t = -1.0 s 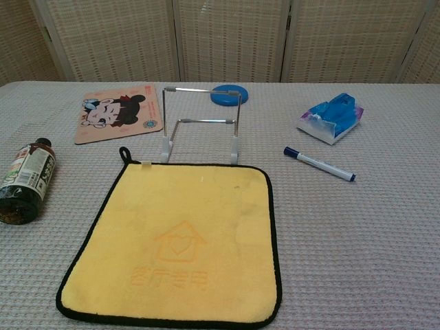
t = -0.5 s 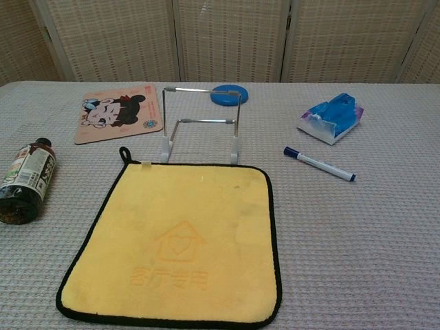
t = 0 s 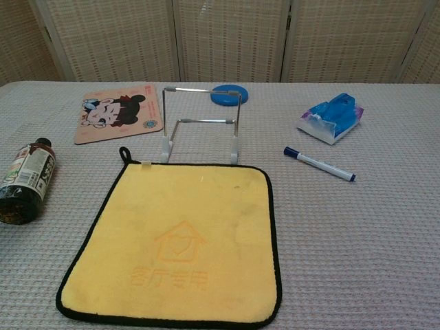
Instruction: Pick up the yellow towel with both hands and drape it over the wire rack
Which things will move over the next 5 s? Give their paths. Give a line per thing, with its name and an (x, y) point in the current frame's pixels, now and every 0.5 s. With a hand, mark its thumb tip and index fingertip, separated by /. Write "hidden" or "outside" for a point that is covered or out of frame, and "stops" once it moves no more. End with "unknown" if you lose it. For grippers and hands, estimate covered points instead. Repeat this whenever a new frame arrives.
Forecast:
yellow towel with dark grey back: (179, 244) (179, 244) (179, 244) (179, 244) (180, 244) (181, 243) (181, 241) (180, 240) (180, 241) (179, 235) (182, 168)
left robot hand: outside (18, 272)/(59, 227) (47, 303)/(85, 264) (64, 314)/(97, 279) (80, 310)/(99, 282) (93, 294)/(94, 285) (90, 293)/(90, 284) (85, 296)/(85, 285) (84, 297)/(85, 287) (87, 279)/(87, 269) (114, 132)/(110, 123)
right robot hand: outside outside outside outside (424, 217)/(379, 148) (347, 252)/(293, 190) (307, 280)/(264, 244) (280, 313)/(241, 286) (268, 313)/(245, 297) (246, 283)/(236, 278) (256, 144)/(247, 138)

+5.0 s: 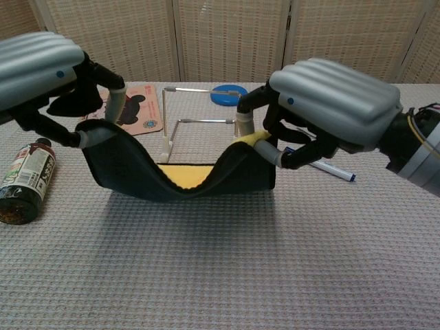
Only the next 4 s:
yellow towel with dark grey back: (182, 168) (205, 103) (206, 95) (203, 95) (199, 100) (203, 124) stops
left robot hand: (114, 132)/(110, 123) (146, 27)/(141, 15) (148, 10)/(143, 1) (148, 12)/(144, 3) (150, 23)/(146, 15) (147, 40)/(151, 0) (134, 47)/(131, 0) (56, 82)/(56, 7) outside
right robot hand: (256, 144)/(247, 138) (280, 36)/(274, 26) (267, 27)/(263, 17) (261, 34)/(257, 25) (258, 48)/(251, 40) (261, 63)/(242, 4) (283, 53)/(263, 1) (370, 61)/(342, 16) outside

